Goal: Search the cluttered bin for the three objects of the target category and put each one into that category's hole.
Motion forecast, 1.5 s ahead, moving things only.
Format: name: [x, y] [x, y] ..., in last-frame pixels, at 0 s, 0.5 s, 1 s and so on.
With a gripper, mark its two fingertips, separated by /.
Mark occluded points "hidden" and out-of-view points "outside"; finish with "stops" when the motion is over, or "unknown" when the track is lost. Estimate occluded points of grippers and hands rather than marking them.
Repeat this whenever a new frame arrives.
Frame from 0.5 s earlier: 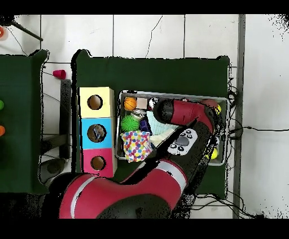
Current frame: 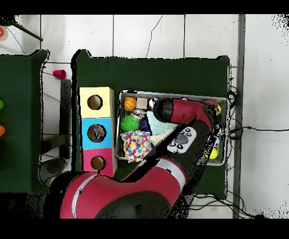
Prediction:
gripper: [194, 104]/[197, 112] [195, 104]/[198, 112] [197, 105]/[201, 113] [197, 110]/[200, 118]

